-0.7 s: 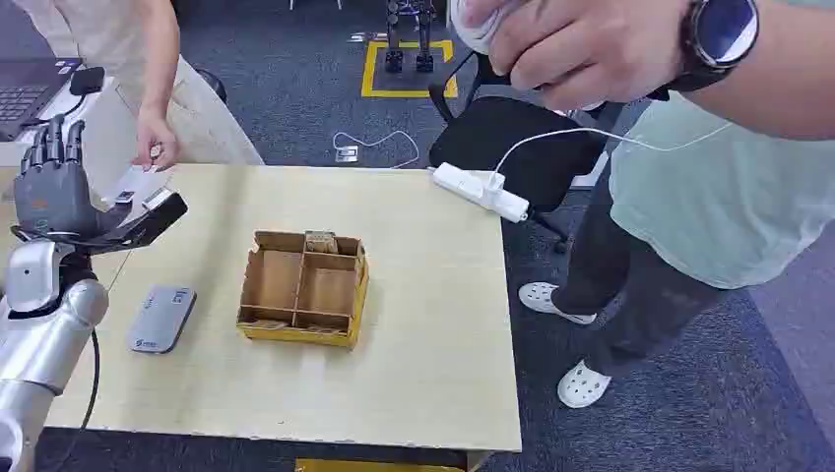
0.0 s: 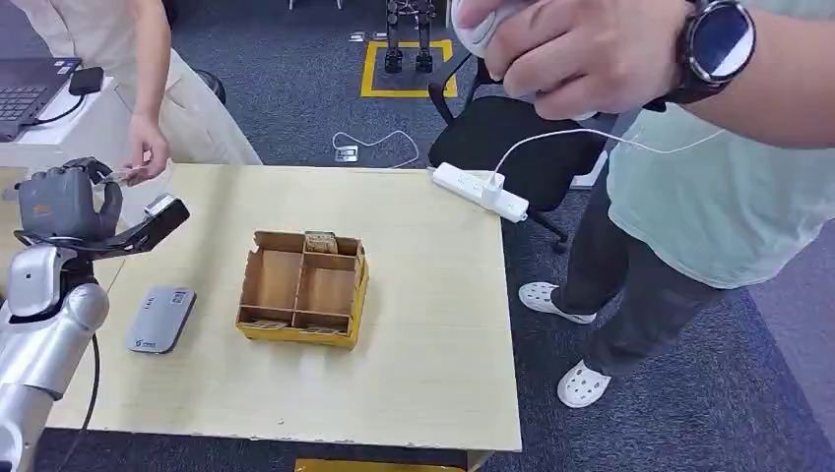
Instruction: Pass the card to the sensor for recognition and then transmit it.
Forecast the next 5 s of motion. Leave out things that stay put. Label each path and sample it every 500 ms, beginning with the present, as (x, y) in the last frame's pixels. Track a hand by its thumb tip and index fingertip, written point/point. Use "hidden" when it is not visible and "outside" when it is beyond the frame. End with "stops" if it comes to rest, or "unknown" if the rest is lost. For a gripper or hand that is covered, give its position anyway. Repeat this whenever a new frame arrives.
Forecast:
white card: (120, 175) (139, 219) (148, 263) (143, 301) (148, 315) (151, 325) (149, 327) (114, 264) (77, 196) (78, 160) (173, 149)
white handheld controller: (510, 40) (560, 109) (591, 180) (582, 247) (579, 283) (583, 323) (584, 277) (551, 164) (515, 47) (507, 41) (602, 71)
five-fingered robot hand: (112, 184)/(108, 171) (129, 226)/(129, 213) (139, 268)/(140, 255) (136, 304)/(138, 292) (143, 322)/(144, 310) (146, 337)/(147, 324) (145, 341)/(144, 328) (118, 276)/(115, 265) (89, 205)/(84, 196) (93, 198)/(61, 158) (103, 212)/(108, 168)
human hand on the left: (134, 171)/(132, 181) (177, 134)/(182, 140) (198, 113)/(208, 117) (179, 122)/(189, 127) (179, 120)/(189, 127) (179, 121)/(188, 128) (181, 124)/(190, 130) (151, 126)/(173, 148) (118, 128)/(154, 167) (94, 139)/(111, 157) (179, 137)/(187, 138)
human hand on the right: (491, 5)/(461, 22) (546, 74)/(516, 93) (582, 148)/(552, 169) (579, 224)/(546, 244) (577, 262)/(547, 285) (582, 301)/(555, 328) (579, 248)/(550, 279) (544, 137)/(518, 174) (506, 22)/(484, 66) (496, 8)/(467, 20) (594, 30)/(565, 52)

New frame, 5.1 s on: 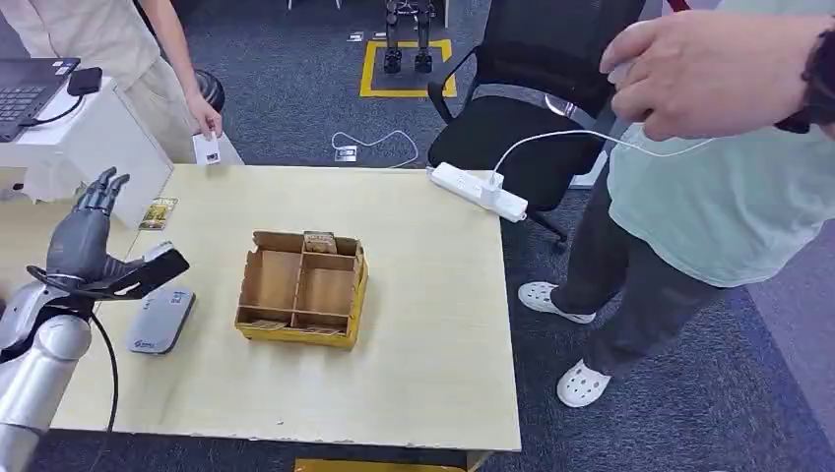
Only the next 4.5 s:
white card: (206, 149) (144, 117) (83, 86) (70, 80) stops
printed picture card: (265, 323) (265, 323) (265, 323) (265, 323) (265, 323) (265, 323) (257, 296) (233, 258) (145, 176) (74, 111)
white handheld controller: (635, 81) (664, 71) (694, 61) (658, 96) (625, 127) (620, 128) hidden hidden hidden hidden
five-fingered robot hand: (104, 216)/(127, 176) (153, 279)/(178, 224) (202, 342)/(229, 272) (241, 358)/(267, 288) (261, 358)/(283, 290) (258, 347)/(270, 305) (247, 311)/(252, 285) (221, 267)/(220, 254) (136, 192)/(131, 179) (68, 132)/(60, 120)
human hand on the left: (207, 136)/(217, 136) (164, 102)/(174, 107) (121, 69)/(131, 78) (158, 92)/(167, 99) (185, 118)/(193, 122) (180, 121)/(188, 126) (181, 123)/(189, 129) (171, 121)/(180, 129) (121, 109)/(125, 122) (81, 99)/(82, 116)
human hand on the right: (630, 39)/(601, 69) (661, 34)/(634, 60) (692, 28)/(667, 50) (657, 68)/(632, 91) (625, 103)/(599, 129) (621, 103)/(596, 132) outside outside outside outside

